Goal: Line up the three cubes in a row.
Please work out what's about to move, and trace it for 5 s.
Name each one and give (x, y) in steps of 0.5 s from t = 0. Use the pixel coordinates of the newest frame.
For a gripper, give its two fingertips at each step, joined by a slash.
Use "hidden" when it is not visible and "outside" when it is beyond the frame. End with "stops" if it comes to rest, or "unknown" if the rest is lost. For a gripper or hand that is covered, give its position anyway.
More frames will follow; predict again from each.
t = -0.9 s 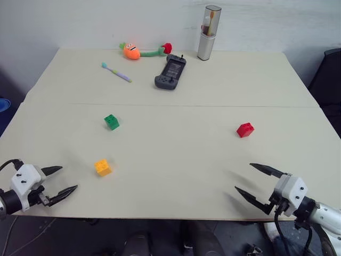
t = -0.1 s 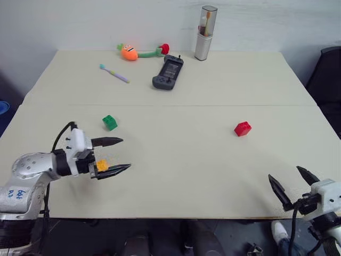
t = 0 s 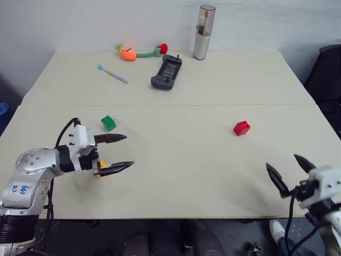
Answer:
red toy cube: (241, 128) (246, 130) (240, 128) (220, 136) (215, 153) (211, 166) (212, 167) stops
green toy cube: (109, 123) (112, 122) (112, 121) (111, 122) (112, 121) (113, 121) (114, 120) (116, 120) (120, 122) (150, 138) (173, 157)
yellow toy cube: (100, 169) (103, 167) (103, 167) (102, 168) (103, 168) (104, 167) (106, 166) (107, 165) (108, 165) (108, 165) hidden
left gripper: (127, 137)/(134, 162) (135, 135)/(141, 159) (137, 134)/(143, 159) (125, 135)/(134, 158) (100, 136)/(112, 156) (55, 142)/(74, 155) (82, 129)/(97, 141) (108, 116)/(121, 126) (119, 115)/(126, 122) (152, 130)/(154, 140) (177, 150)/(177, 161)
right gripper: (294, 154)/(266, 163) (265, 134)/(247, 136) (244, 122)/(233, 127) (222, 124)/(217, 139) (219, 131)/(217, 153) (223, 133)/(218, 161) (222, 133)/(213, 161) (221, 133)/(209, 161) (224, 134)/(211, 161) (241, 141)/(229, 171) (240, 155)/(233, 186)

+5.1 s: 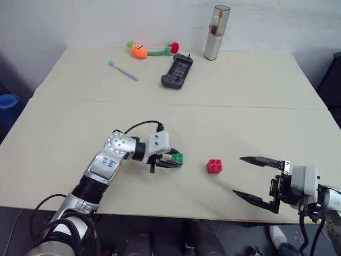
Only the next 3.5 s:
yellow toy cube: hidden hidden (107, 166) (106, 166) (107, 166) (116, 163) (128, 161) (139, 159)
left gripper: (181, 154)/(181, 165) (174, 150)/(175, 168) (131, 125)/(136, 149) (66, 154)/(79, 170) (106, 155)/(113, 173) (116, 156)/(120, 169) (117, 152)/(118, 169) (108, 147)/(108, 166)
right gripper: (239, 158)/(232, 190) (239, 157)/(230, 187) (226, 152)/(220, 183) (206, 147)/(202, 181) (208, 148)/(204, 181) (220, 151)/(213, 182) (232, 153)/(225, 185) (248, 155)/(242, 187)

